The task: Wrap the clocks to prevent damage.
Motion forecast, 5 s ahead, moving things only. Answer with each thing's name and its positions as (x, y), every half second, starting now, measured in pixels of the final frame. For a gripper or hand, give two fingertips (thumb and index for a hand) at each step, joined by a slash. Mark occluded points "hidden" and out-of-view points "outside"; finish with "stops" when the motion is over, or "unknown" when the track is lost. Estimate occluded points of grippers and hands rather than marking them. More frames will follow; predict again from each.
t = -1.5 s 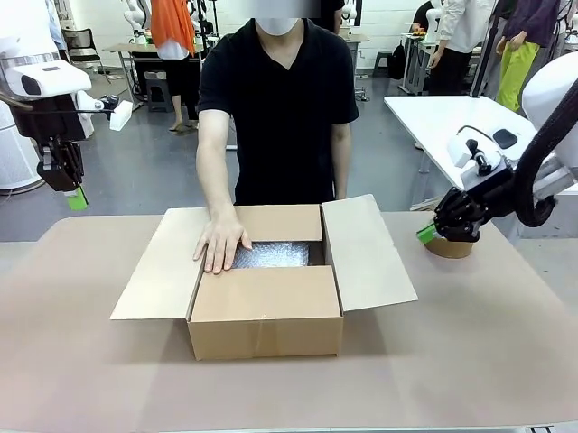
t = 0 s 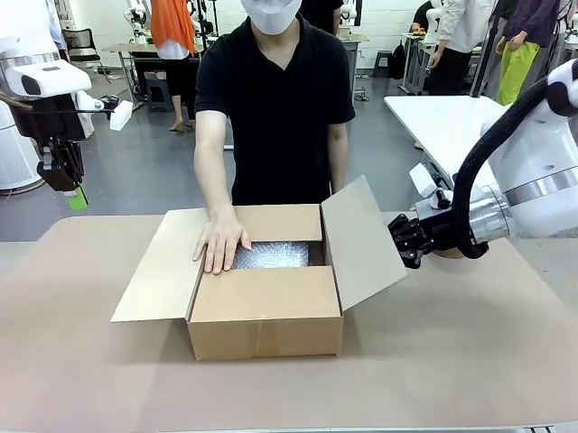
hand on the left: (250, 248)/(227, 269) (250, 248)/(227, 269) (249, 249)/(227, 270) (249, 249)/(227, 270) (249, 250)/(227, 272) (243, 186)/(236, 200) (224, 211)/(220, 225) (221, 221)/(217, 236) (224, 221)/(219, 236) (231, 222)/(226, 237) (232, 222)/(227, 237)
robot's left gripper: (80, 208)/(80, 208) (80, 208)/(80, 208) (80, 208)/(80, 208) (80, 208)/(80, 208) (80, 208)/(80, 208) (80, 208)/(80, 208) (80, 208)/(80, 208) (80, 208)/(80, 208) (87, 208)/(87, 208) (100, 200)/(100, 200) (95, 214)/(95, 214)
robot's right gripper: (361, 256)/(361, 256) (345, 249)/(345, 250) (314, 253)/(314, 253) (313, 257)/(313, 258) (308, 255)/(308, 255) stops

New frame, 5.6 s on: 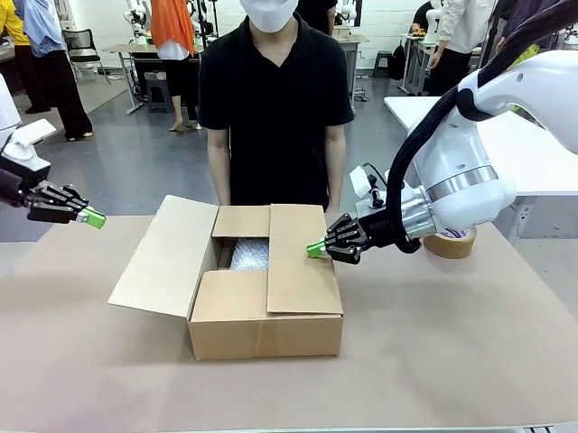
roll of brown packing tape: (450, 240) (450, 240) (450, 240) (450, 240) (450, 240) (450, 240) (450, 240) (427, 221) (405, 203) (383, 184) (302, 173)
hand on the left: (231, 222)/(227, 237) (233, 222)/(228, 237) (234, 222)/(229, 237) (234, 222)/(229, 237) (234, 222)/(229, 237) (234, 222)/(229, 237) (236, 222)/(231, 237) (242, 217)/(236, 231) (248, 212)/(241, 225) (254, 207)/(247, 218) (270, 158)/(276, 158)
hand on the right: (326, 216)/(330, 231) (328, 216)/(331, 232) (329, 216)/(332, 232) (329, 216)/(332, 232) (329, 216)/(332, 232) (329, 216)/(332, 232) (328, 215)/(333, 230) (342, 200)/(350, 216) (356, 186)/(366, 201) (370, 171)/(383, 187) (307, 138)/(308, 163)
robot's left gripper: (102, 224)/(102, 224) (110, 241)/(110, 241) (136, 271)/(136, 271) (158, 278)/(158, 277) (184, 264)/(184, 264) (213, 257)/(213, 257) (223, 258)/(223, 257) stops

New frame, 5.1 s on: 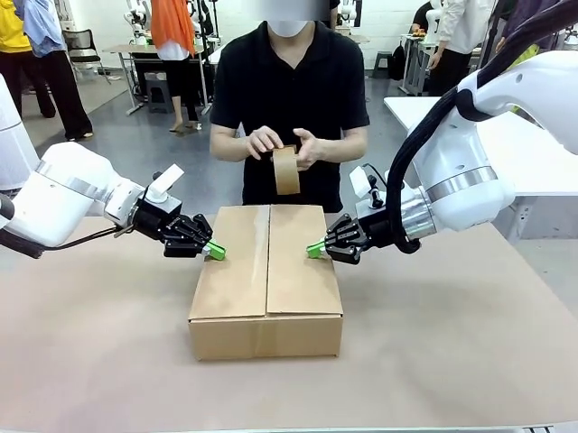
roll of brown packing tape: (286, 170) (267, 190) (267, 208) (264, 218) (262, 218) (261, 219) (262, 219) (263, 215) (264, 201) (265, 188) (267, 190)
hand on the left: (274, 149)/(282, 146) (268, 166)/(266, 179) (257, 225)/(256, 237) (256, 281)/(253, 292) (258, 312)/(254, 324) (263, 323)/(257, 338) (284, 311)/(276, 330) (293, 308)/(272, 336) stops
hand on the right: (294, 131)/(294, 158) (264, 153)/(277, 173) (263, 179)/(276, 200) (260, 198)/(276, 209) (257, 202)/(274, 210) (257, 206)/(274, 212) (256, 202)/(272, 212) (252, 189)/(267, 209) (256, 177)/(270, 194) (259, 166)/(273, 180) (265, 176)/(263, 182)

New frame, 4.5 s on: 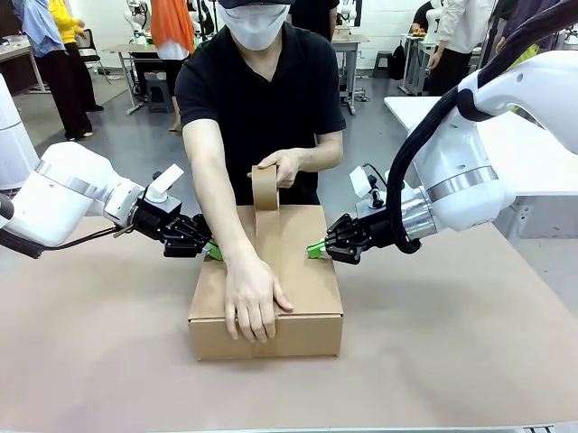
roll of brown packing tape: (265, 188) (267, 190) (270, 194) (275, 202) (286, 205) (325, 194) (376, 211) (426, 228) (446, 235) stops
hand on the left: (292, 309)/(272, 336) (293, 305)/(272, 336) (294, 292)/(273, 324) (292, 243)/(281, 268) (289, 204)/(287, 222) (277, 207)/(283, 217) (255, 208)/(258, 220) (234, 210)/(232, 223) (218, 212)/(216, 226) (218, 205)/(216, 218) (225, 182)/(222, 192)
hand on the right: (259, 166)/(273, 180) (265, 176)/(263, 182) (269, 185)/(257, 185) (269, 187)/(267, 195) (275, 187)/(283, 200) (305, 182)/(320, 190) (313, 193)/(323, 204) (321, 205)/(326, 218) (321, 209)/(325, 224) (318, 205)/(323, 218) (324, 188)/(330, 195)
robot's left gripper: (225, 256)/(225, 256) (225, 256)/(225, 256) (225, 256)/(225, 256) (225, 256)/(225, 256) (225, 256)/(225, 256) (225, 256)/(225, 256) (225, 256)/(225, 256) (221, 251)/(221, 251) (155, 183)/(155, 183) (115, 153)/(116, 153) (120, 156)/(121, 156)
robot's right gripper: (308, 253)/(308, 253) (308, 253)/(308, 253) (308, 253)/(308, 253) (308, 253)/(308, 253) (308, 253)/(308, 253) (308, 253)/(308, 253) (308, 253)/(308, 253) (311, 247)/(311, 248) (374, 203)/(374, 203) (425, 174)/(425, 174) (417, 177)/(417, 178)

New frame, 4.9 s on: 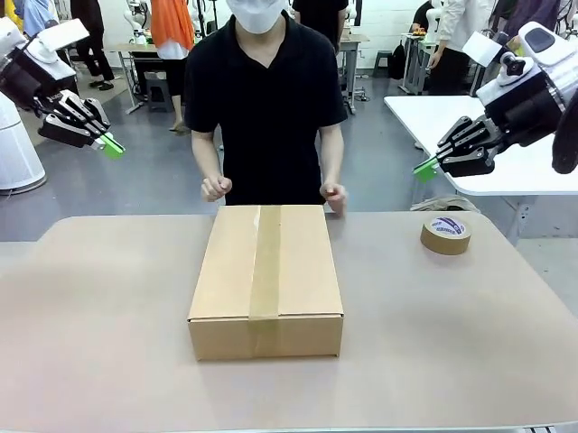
brown cardboard box: (266, 281) (267, 264) (282, 239) (353, 187) (420, 146) (468, 135) (495, 137) (517, 141) stops
hand on the left: (224, 182)/(222, 190) (228, 181)/(221, 198) (241, 174)/(231, 199) (288, 144)/(291, 174) (364, 126)/(379, 150) (424, 121)/(438, 140) (446, 129)/(463, 143) (472, 141)/(491, 152) (478, 138)/(498, 154) stops
hand on the right: (324, 189)/(330, 194) (321, 184)/(330, 199) (324, 173)/(335, 195) (352, 137)/(360, 153) (394, 111)/(403, 121) (418, 104)/(428, 114) (433, 108)/(446, 117) (459, 112)/(468, 121) (454, 118)/(462, 128) stops
robot's left gripper: (121, 156)/(121, 156) (120, 156)/(120, 156) (120, 156)/(120, 156) (107, 159)/(125, 146) (101, 158)/(126, 140) (96, 158)/(124, 138) (93, 160)/(121, 140) (85, 152)/(106, 134) (18, 154)/(44, 136) (12, 157)/(40, 138) (18, 162)/(45, 143)
robot's right gripper: (417, 177)/(417, 178) (417, 177)/(417, 177) (417, 177)/(417, 177) (422, 159)/(427, 187) (422, 163)/(427, 189) (422, 163)/(428, 192) (422, 162)/(427, 190) (440, 153)/(444, 180) (493, 143)/(504, 171) (487, 161)/(499, 182) (484, 158)/(496, 177)

